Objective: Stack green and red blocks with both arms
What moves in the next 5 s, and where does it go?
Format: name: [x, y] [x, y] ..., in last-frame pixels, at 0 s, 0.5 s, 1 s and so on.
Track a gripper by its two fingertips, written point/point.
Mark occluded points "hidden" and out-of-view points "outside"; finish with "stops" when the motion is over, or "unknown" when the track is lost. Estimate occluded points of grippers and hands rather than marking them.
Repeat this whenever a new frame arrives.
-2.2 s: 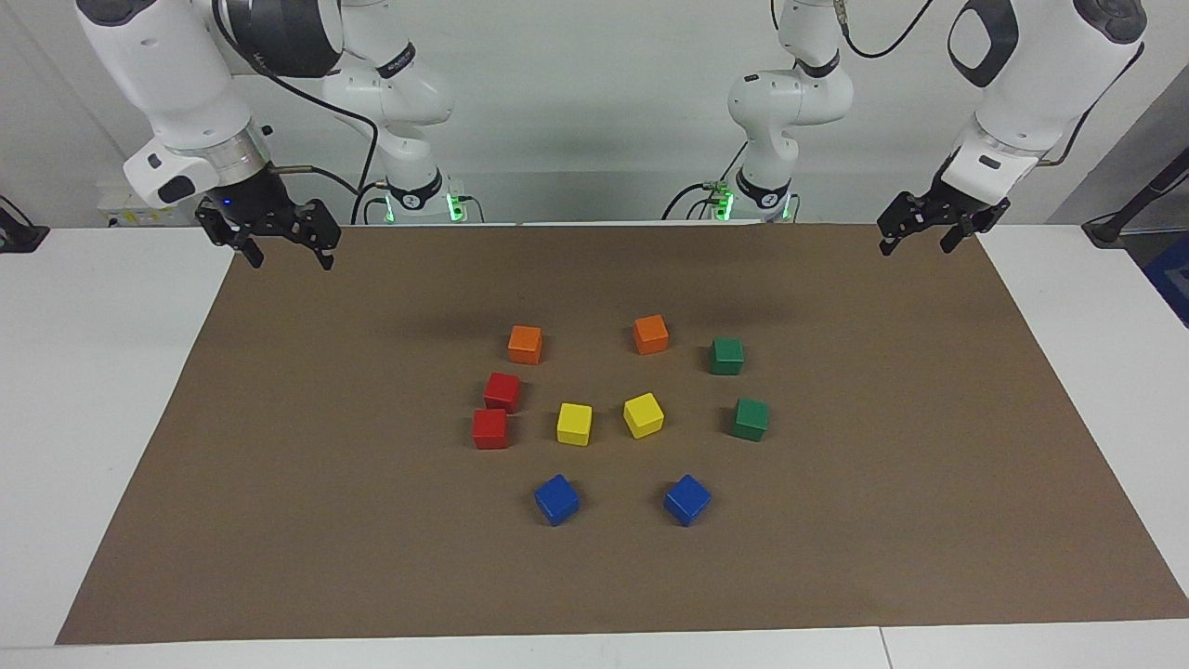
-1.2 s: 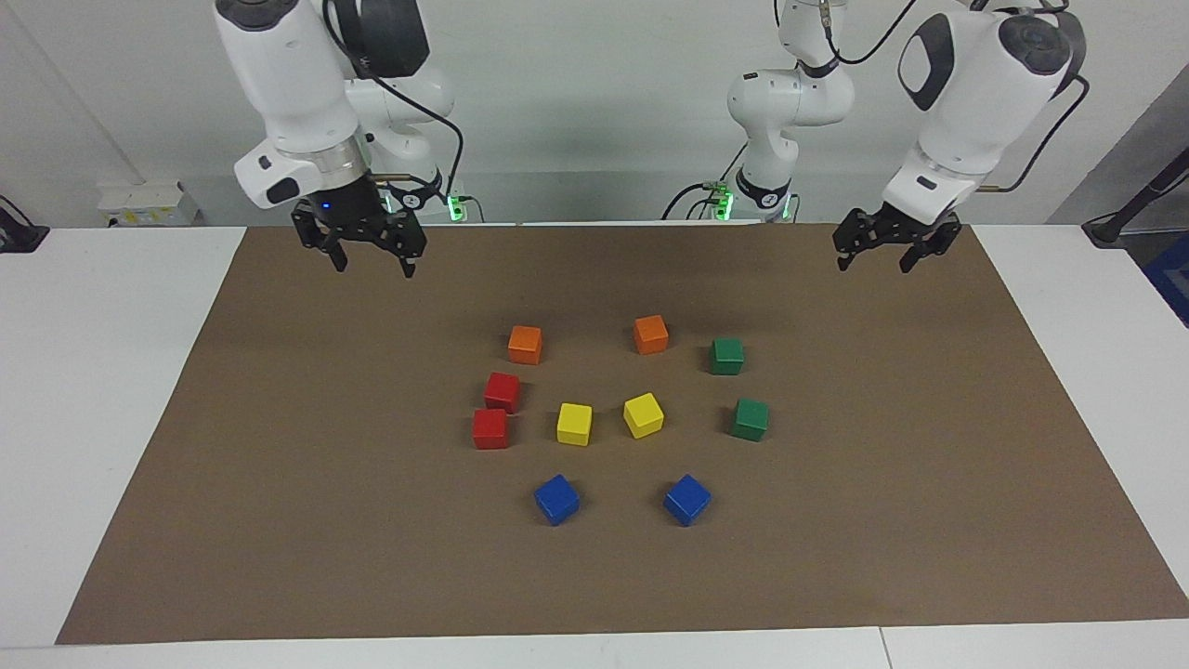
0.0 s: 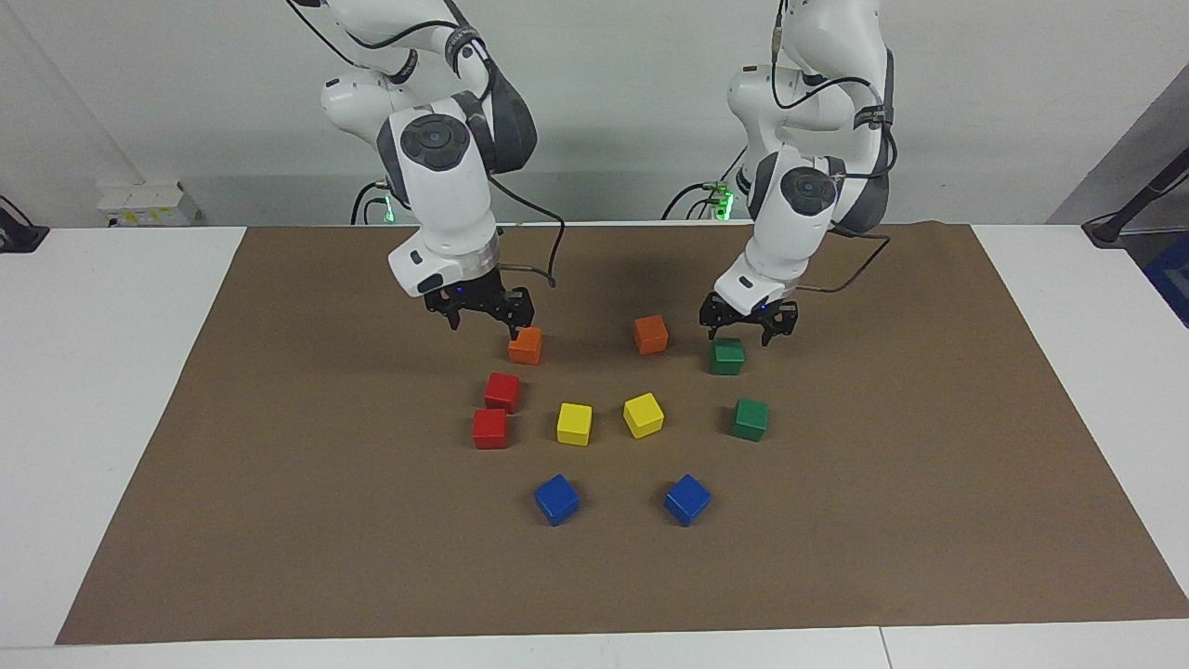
red cube: [502, 392] [502, 392] [502, 392] [502, 392] [502, 392] [502, 392] [499, 392] [478, 369] [400, 381] [323, 405] [325, 414]
green cube: [726, 357] [726, 357] [726, 357] [725, 357] [752, 352] [878, 322] [907, 333] [903, 345] stops
robot's left gripper: [711, 343]/[759, 348] [708, 353]/[756, 358] [700, 358]/[743, 363] [706, 361]/[737, 364] [740, 354]/[768, 355] [880, 316]/[909, 318] [888, 337]/[915, 338] [889, 350]/[915, 351] [888, 352]/[916, 352] [907, 341]/[958, 345] [800, 362]/[856, 372]
robot's right gripper: [459, 332]/[513, 342] [461, 347]/[512, 360] [464, 359]/[514, 371] [465, 365]/[514, 377] [469, 373]/[517, 384] [474, 381]/[521, 392] [481, 392]/[520, 400] [481, 363]/[511, 369] [353, 390]/[387, 390] [309, 407]/[342, 404] [317, 417]/[348, 415]

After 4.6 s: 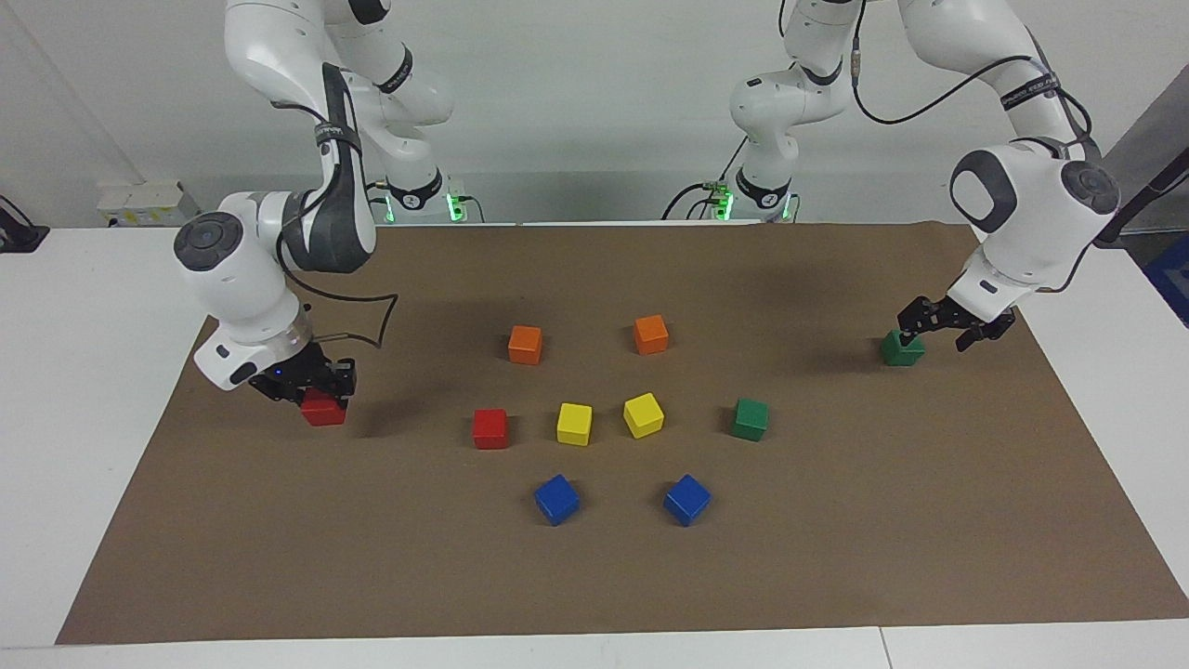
green cube: [749, 418] [749, 418] [749, 418] [749, 418] [748, 419] [777, 401] [859, 352] [908, 325] [928, 326] [921, 333] [918, 333]
robot's left gripper: [898, 344]/[952, 349] [777, 371]/[832, 382] [742, 396]/[793, 409] [729, 409]/[779, 423] [726, 413]/[768, 425] [734, 413]/[763, 421] [854, 341]/[884, 345] [905, 322]/[933, 321] [907, 330]/[934, 329] stops
robot's right gripper: [311, 410]/[344, 408] [316, 419]/[347, 417] [319, 424]/[349, 422] [322, 425]/[352, 424] [315, 424]/[356, 422] [294, 411]/[351, 408] [377, 377]/[440, 378] [447, 406]/[506, 407] [458, 421]/[514, 423] [454, 430]/[508, 432] [465, 432]/[509, 432]

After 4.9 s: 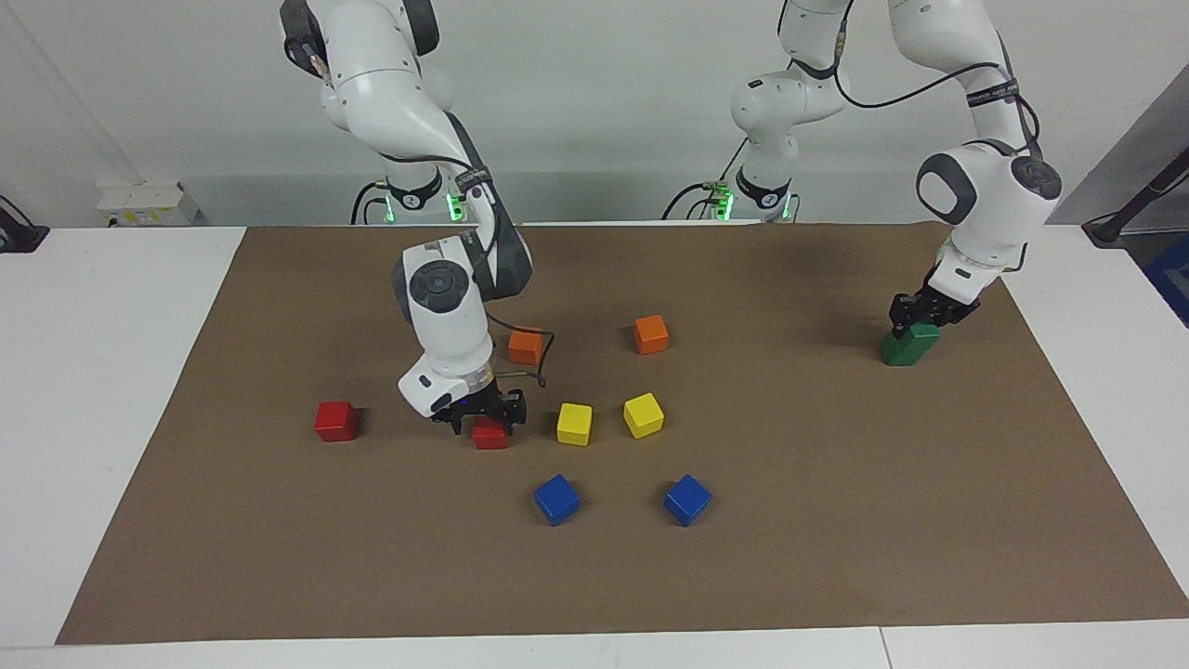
red cube: [490, 429] [478, 423] [418, 407] [335, 404] [309, 410] stops
robot's left gripper: [902, 335]/[928, 333] [900, 333]/[939, 331] [912, 325]/[959, 323] [962, 274]/[1016, 270] [943, 256]/[996, 246] [916, 250]/[971, 243] [907, 249]/[963, 243] [910, 251]/[966, 245] [915, 260]/[972, 253] [922, 259]/[982, 252] [922, 259]/[982, 252]
robot's right gripper: [462, 432]/[509, 433] [471, 431]/[501, 431] [384, 400]/[419, 400] [281, 398]/[317, 397] [301, 412]/[335, 410] stops

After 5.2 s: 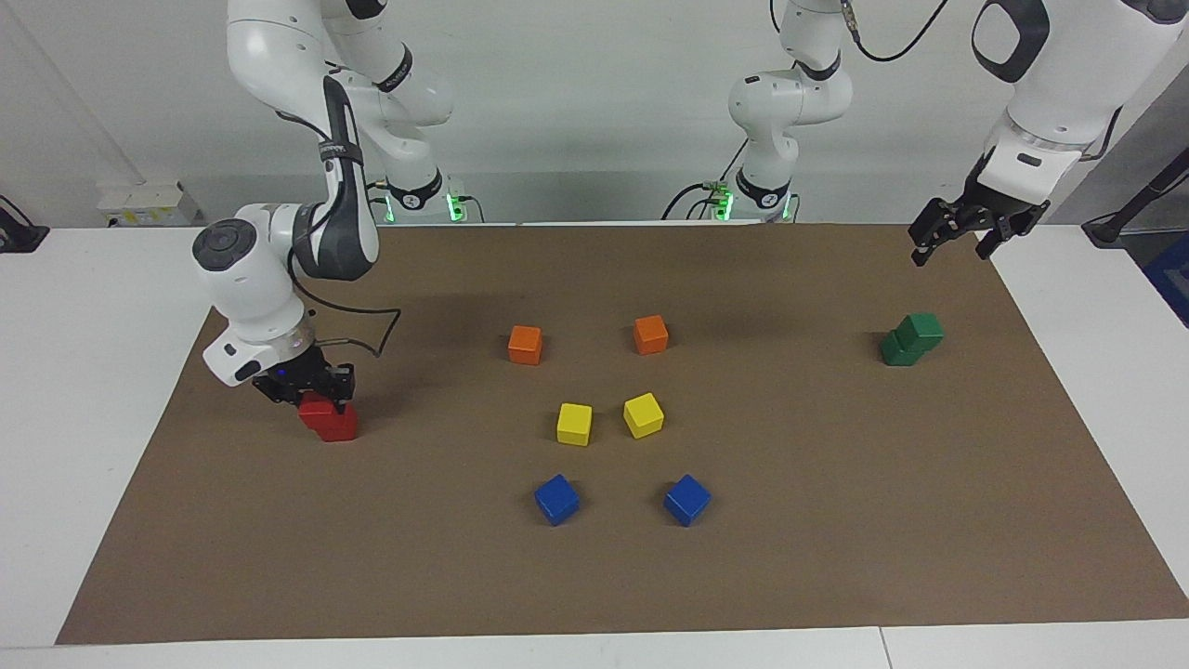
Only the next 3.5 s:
robot's right gripper: [308, 412]/[340, 411] [308, 411]/[340, 410] [308, 411]/[340, 410] [307, 411]/[342, 409] [295, 407]/[350, 405] [270, 376]/[333, 373] [254, 268]/[323, 265] [256, 272]/[324, 269]

